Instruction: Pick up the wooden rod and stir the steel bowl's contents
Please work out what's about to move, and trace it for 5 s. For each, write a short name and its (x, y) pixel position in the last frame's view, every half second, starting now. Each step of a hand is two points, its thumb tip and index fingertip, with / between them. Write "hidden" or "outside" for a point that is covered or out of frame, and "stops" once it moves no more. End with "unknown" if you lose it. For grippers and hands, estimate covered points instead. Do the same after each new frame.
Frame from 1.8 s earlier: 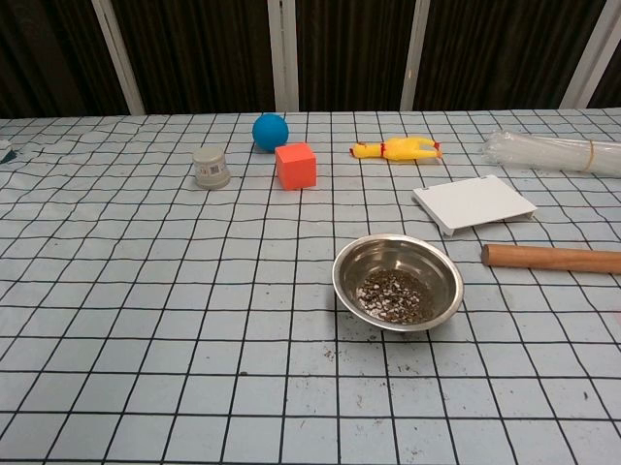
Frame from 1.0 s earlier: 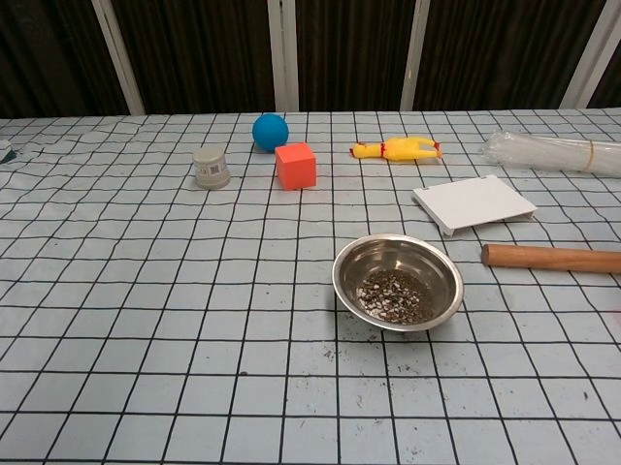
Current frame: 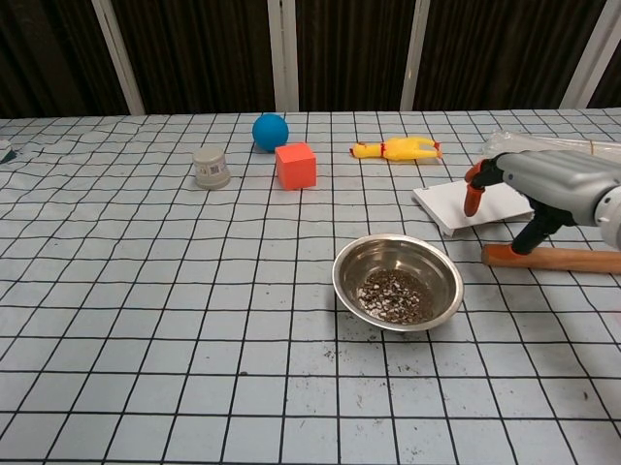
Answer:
wooden rod: (563, 260) (563, 260) (563, 260) (564, 260) (566, 261) (569, 252) (570, 247) (566, 244) (557, 225) (553, 177) (526, 127)
robot hand with orange fingertips: (490, 251)/(470, 213) (486, 262)/(478, 236) (504, 267)/(495, 243) (508, 268)/(504, 246) (510, 266)/(507, 245) (517, 255)/(516, 234) (520, 248)/(520, 227) (516, 244)/(515, 222) (509, 208)/(512, 182) (523, 125)/(531, 93) (523, 43)/(534, 23)

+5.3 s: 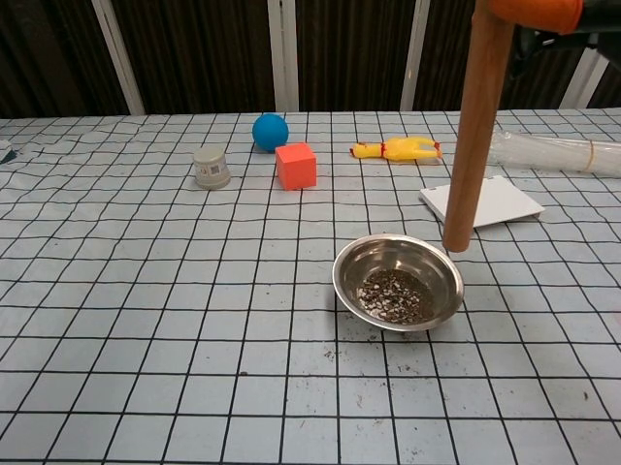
wooden rod: (479, 107) (425, 137) (403, 167) (398, 181) (408, 162) (419, 170) (426, 170) (432, 149) (433, 178) (435, 184) (489, 102)
robot hand with orange fingertips: (488, 2)/(499, 0) (440, 38)/(451, 22) (412, 86)/(429, 59) (405, 109)/(423, 78) (418, 87)/(439, 55) (433, 96)/(453, 65) (442, 96)/(463, 66) (451, 69)/(476, 38) (448, 106)/(469, 76) (451, 115)/(473, 85) outside

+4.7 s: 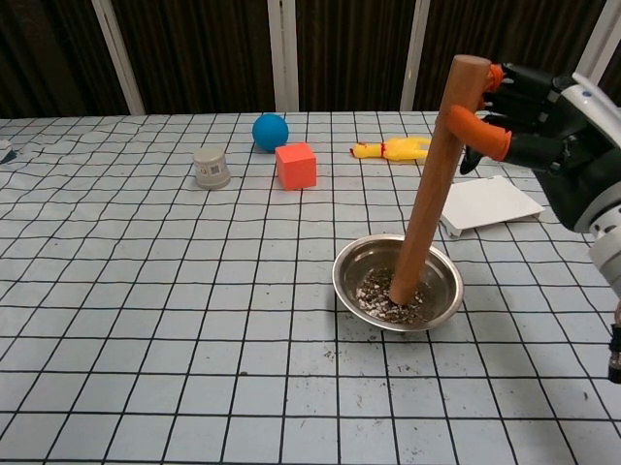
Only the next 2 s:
wooden rod: (437, 181) (524, 48) hidden hidden (560, 252)

